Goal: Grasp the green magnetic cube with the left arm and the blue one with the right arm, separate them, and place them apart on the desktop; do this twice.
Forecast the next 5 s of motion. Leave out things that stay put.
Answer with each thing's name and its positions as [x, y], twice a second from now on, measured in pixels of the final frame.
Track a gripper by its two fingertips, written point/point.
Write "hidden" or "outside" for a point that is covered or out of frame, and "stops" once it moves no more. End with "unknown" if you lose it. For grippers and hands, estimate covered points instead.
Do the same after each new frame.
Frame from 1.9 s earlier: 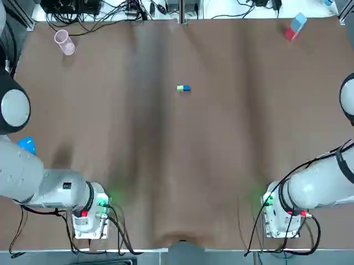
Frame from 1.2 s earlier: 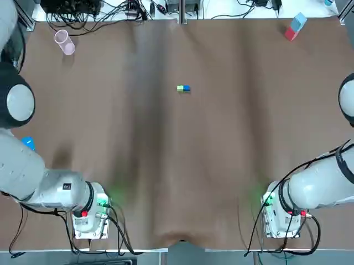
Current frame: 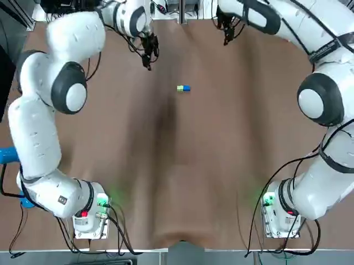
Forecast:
left gripper: [150, 70]/[157, 57] [169, 84]/[171, 72] [176, 93]/[178, 83] [176, 95]/[178, 84] [177, 95]/[179, 84] [177, 95]/[179, 85] [177, 94]/[178, 86] [177, 92]/[178, 87] [175, 91]/[177, 86] [174, 90]/[175, 86] [169, 81]/[172, 73]
right gripper: [225, 45]/[220, 30] [213, 59]/[210, 44] [194, 73]/[194, 62] [192, 81]/[191, 70] [188, 90]/[188, 80] [187, 93]/[187, 84] stops

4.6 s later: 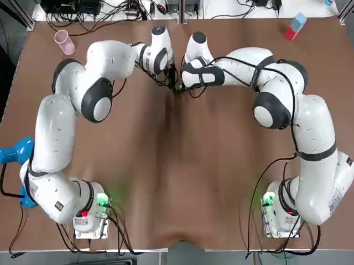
left gripper: [174, 90]/[175, 86] [168, 78]/[171, 70] [163, 66]/[168, 55] [157, 55]/[164, 40] [168, 74]/[172, 62] [176, 90]/[178, 79] [177, 92]/[179, 81] [178, 95]/[181, 83] [178, 94]/[181, 83] [180, 92]/[181, 86] [180, 92]/[181, 86]

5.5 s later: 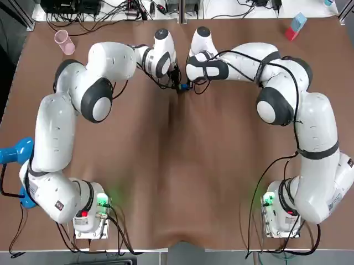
green magnetic cube: [180, 87] [180, 87] hidden hidden hidden hidden hidden hidden [149, 153] [150, 167] [150, 173]
left gripper: [178, 91]/[179, 85] [178, 91]/[179, 85] [180, 89]/[181, 84] [180, 89]/[181, 84] [177, 87]/[178, 82] [173, 84]/[174, 79] [163, 108]/[166, 104] [154, 131]/[158, 128] [146, 152]/[151, 148] [146, 159]/[153, 153] [152, 147]/[159, 139]
right gripper: [188, 89]/[188, 84] [188, 89]/[188, 84] [186, 90]/[186, 84] [186, 90]/[186, 84] [186, 90]/[186, 84] [186, 90]/[186, 84] [186, 91]/[186, 84] [186, 92]/[186, 84] [188, 90]/[188, 81] [198, 81]/[197, 70] [203, 76]/[202, 64]

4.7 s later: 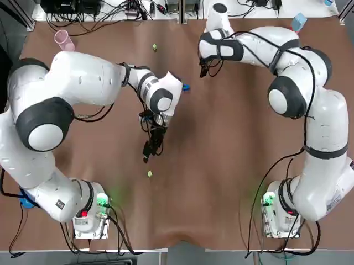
blue magnetic cube: [188, 88] [188, 88] [188, 88] [188, 88] [188, 88] [188, 88] [188, 88] [188, 84] [189, 80] hidden hidden
left gripper: [145, 162]/[153, 155] [157, 137]/[163, 129] [169, 112]/[173, 103] [180, 87]/[183, 76] [181, 89]/[184, 79] [182, 91]/[185, 82] [183, 93]/[185, 85] [184, 87]/[186, 82] [185, 83]/[187, 78] stops
right gripper: [201, 77]/[201, 65] [204, 76]/[204, 63] [207, 74]/[206, 61] [210, 73]/[209, 60] [209, 74]/[208, 61] [208, 76]/[207, 63] [206, 78]/[205, 66] [198, 86]/[198, 73] [193, 89]/[193, 77] [191, 86]/[191, 78] [191, 83]/[191, 77]

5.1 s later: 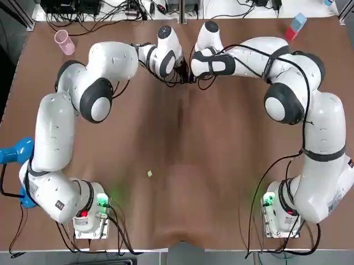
blue magnetic cube: hidden [200, 77] [200, 91] [206, 121] [213, 146] [215, 160] [215, 164] stops
left gripper: [185, 82]/[187, 77] [184, 80]/[186, 76] [190, 77]/[192, 73] [198, 85]/[200, 80] [195, 90]/[199, 77] [177, 60]/[183, 44] outside outside outside outside outside
right gripper: [191, 82]/[191, 77] [196, 81]/[196, 76] [201, 95]/[199, 89] [208, 123]/[204, 118] [215, 147]/[210, 144] [218, 161]/[213, 159] [219, 162]/[210, 159] [216, 135]/[206, 132] [212, 102]/[203, 98] [218, 81]/[202, 79] [211, 79]/[196, 76]

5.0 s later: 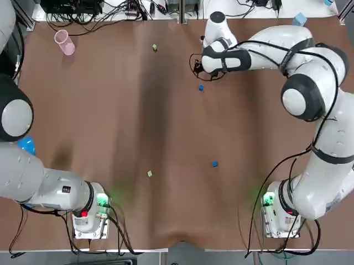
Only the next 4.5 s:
blue magnetic cube: [201, 88] [201, 88] [201, 88] [200, 88] hidden hidden hidden hidden [207, 45] [207, 45]
right gripper: [211, 79]/[196, 76] [209, 85]/[196, 81] [206, 89]/[196, 85] [203, 85]/[198, 82] [200, 69]/[196, 66] [198, 53]/[194, 49] [199, 44]/[195, 40] [207, 45]/[203, 41] [212, 40]/[204, 35] [230, 16]/[223, 13]

